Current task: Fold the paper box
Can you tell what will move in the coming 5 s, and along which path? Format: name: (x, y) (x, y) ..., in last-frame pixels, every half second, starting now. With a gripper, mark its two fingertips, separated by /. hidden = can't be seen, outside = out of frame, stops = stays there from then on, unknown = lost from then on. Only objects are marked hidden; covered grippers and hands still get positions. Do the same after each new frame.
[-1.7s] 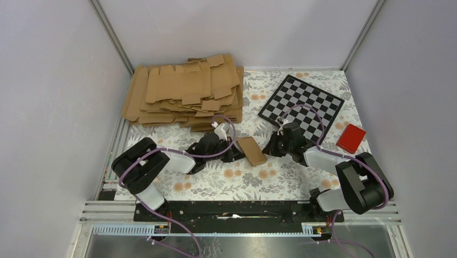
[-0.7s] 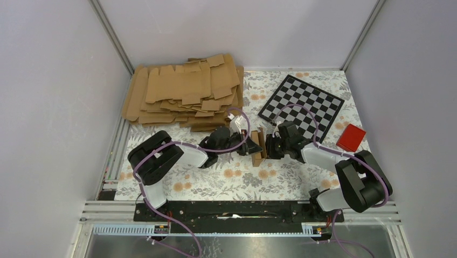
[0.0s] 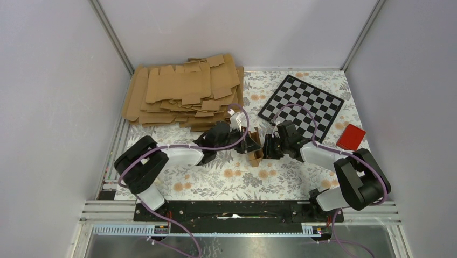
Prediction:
small brown cardboard box: (253, 148) (254, 148) (254, 149) (254, 152) (255, 155) (259, 158) (264, 161) (255, 155) stops
robot's left gripper: (261, 147)/(261, 147) (242, 141)/(242, 141) (249, 148)/(249, 148) (249, 153)/(249, 153) (251, 155)/(251, 155) (256, 156)/(256, 156) (260, 159)/(260, 159) (250, 158)/(250, 158) (240, 150)/(240, 150) (238, 138)/(246, 141) (243, 143)/(249, 146)
robot's right gripper: (259, 156)/(262, 156) (259, 154)/(262, 155) (256, 150)/(260, 150) (257, 154)/(263, 154) (256, 154)/(268, 154) (254, 159)/(267, 162) (257, 158)/(267, 162) (250, 153)/(257, 154) (254, 153)/(259, 153) (255, 156)/(259, 154) (254, 158)/(258, 156)

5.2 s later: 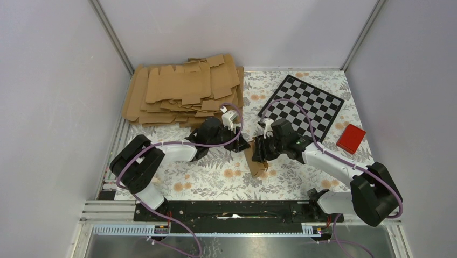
robot's left gripper: (244, 142)/(250, 145) (242, 143)/(248, 146) (234, 135)/(241, 139) (240, 140)/(243, 142) (243, 143)/(243, 143) stops
robot's right gripper: (252, 159)/(259, 157) (253, 160)/(258, 158) (249, 165)/(252, 163) (245, 165)/(249, 163) (247, 165)/(251, 162) (248, 164)/(252, 161) (247, 164)/(253, 160) (245, 160)/(257, 153) (244, 165)/(259, 157) (247, 162)/(250, 160) (248, 160)/(250, 159)

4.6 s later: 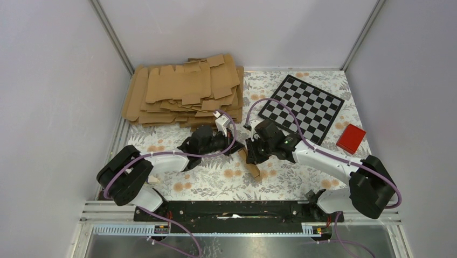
robot's left gripper: (244, 145)/(244, 145) (243, 145)/(244, 145) (240, 145)/(246, 149) (247, 143)/(252, 146) (250, 143)/(254, 145) (245, 142)/(251, 145) (227, 136)/(240, 144) (228, 131)/(243, 137) (237, 136)/(249, 145) (243, 138)/(249, 143) (246, 141)/(247, 142)
robot's right gripper: (248, 161)/(250, 160) (248, 160)/(250, 159) (249, 159)/(251, 158) (250, 158)/(256, 156) (250, 163)/(260, 160) (253, 164)/(258, 163) (254, 164)/(258, 162) (254, 163)/(258, 161) (254, 165)/(258, 163) (252, 166)/(256, 164) (250, 166)/(254, 164)

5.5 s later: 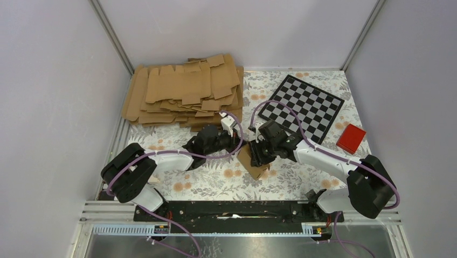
robot's left gripper: (247, 142)/(247, 142) (247, 142)/(247, 142) (248, 143)/(248, 143) (249, 142)/(249, 142) (235, 132)/(246, 136) (244, 129)/(256, 131) (247, 133)/(254, 134) (246, 137)/(250, 137) (244, 138)/(248, 139) (249, 142)/(252, 143) (250, 142)/(253, 143)
robot's right gripper: (251, 165)/(257, 162) (255, 162)/(261, 160) (256, 161)/(263, 158) (257, 160)/(263, 158) (256, 156)/(260, 154) (256, 156)/(260, 154) (256, 157)/(261, 154) (257, 157)/(262, 155) (255, 160)/(263, 156) stops

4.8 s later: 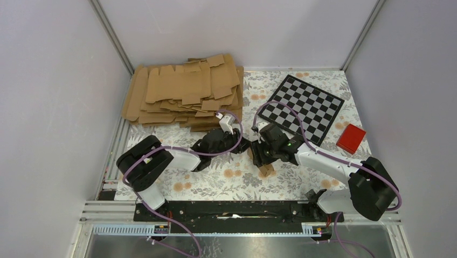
small brown cardboard box: (261, 159) (261, 160) (260, 160) (254, 159) (246, 153) (240, 151) (241, 155) (243, 155) (244, 156) stops
robot's left gripper: (249, 143)/(252, 143) (249, 142)/(251, 143) (248, 142)/(250, 142) (231, 140)/(243, 140) (222, 129)/(234, 132) (220, 130)/(231, 138) (235, 147)/(238, 153) (237, 149)/(242, 156) (239, 151)/(243, 156) stops
robot's right gripper: (254, 163)/(263, 158) (255, 163)/(263, 160) (256, 163)/(263, 160) (253, 164)/(257, 162) (244, 158)/(248, 154) (242, 154)/(243, 149) (243, 161)/(243, 156) (246, 160)/(246, 155) (246, 161)/(247, 153) (248, 159)/(251, 143) (248, 141)/(259, 124)

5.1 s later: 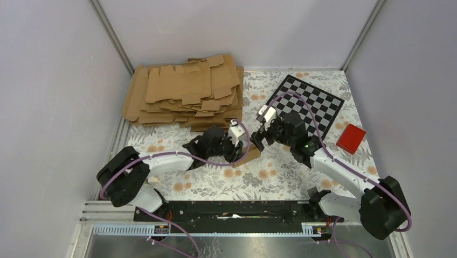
robot's right gripper: (250, 138)/(262, 122) (257, 139)/(274, 136) (251, 148)/(265, 148) (251, 149)/(264, 149) (252, 149)/(265, 149) (252, 148)/(264, 148) (252, 147)/(264, 147) (254, 146)/(265, 146) (257, 146)/(268, 144) (258, 147)/(269, 145) (261, 146)/(272, 143)

